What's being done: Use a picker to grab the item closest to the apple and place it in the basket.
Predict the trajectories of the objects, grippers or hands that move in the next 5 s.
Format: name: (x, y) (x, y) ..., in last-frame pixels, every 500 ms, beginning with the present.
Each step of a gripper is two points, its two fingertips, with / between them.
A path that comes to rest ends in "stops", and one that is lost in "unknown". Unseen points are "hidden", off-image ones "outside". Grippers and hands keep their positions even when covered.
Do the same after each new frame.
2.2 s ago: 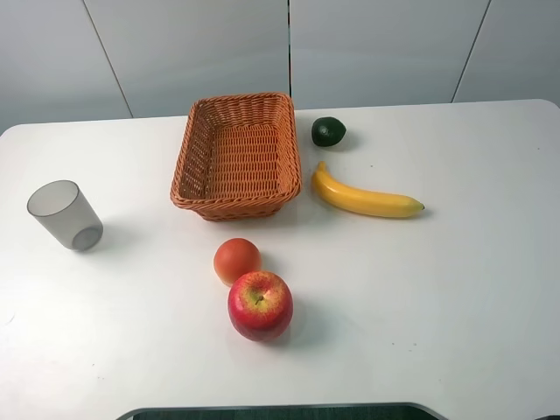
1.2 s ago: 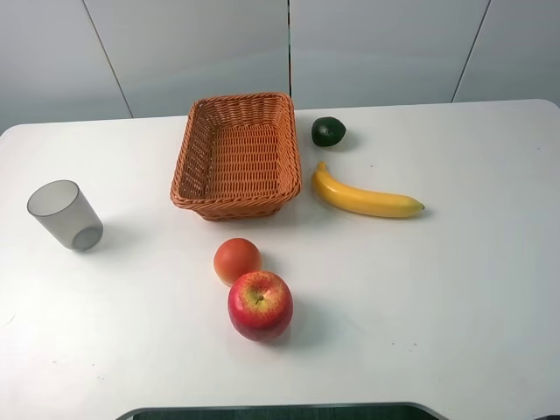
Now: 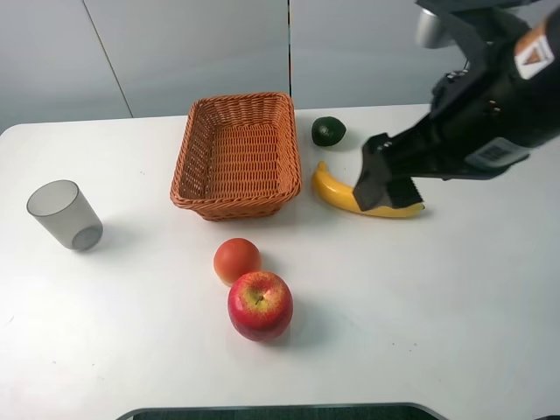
black robot gripper: (362, 210)/(418, 203) (261, 226)/(338, 206) (205, 245)/(285, 217) (196, 259)/(269, 230) (194, 267)/(263, 239) (199, 276)/(264, 246) (209, 284)/(271, 253) (217, 285)/(269, 257) (224, 282)/(263, 260) (223, 282)/(263, 260) (217, 270)/(259, 249)

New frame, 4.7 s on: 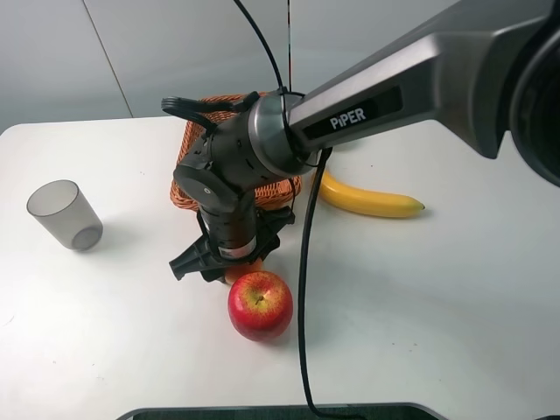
orange-red peach: (241, 264) (233, 245) (226, 203) (237, 133) (237, 139) (238, 149) (239, 160) (235, 174) stops
black robot gripper: (223, 282)/(263, 260) (211, 262)/(256, 240) (200, 220)/(251, 198) (210, 146)/(261, 129) (215, 150)/(259, 136) (218, 159)/(259, 146) (218, 166)/(261, 154) (209, 146)/(275, 128) (277, 130)/(346, 122) (428, 135)/(507, 135) outside

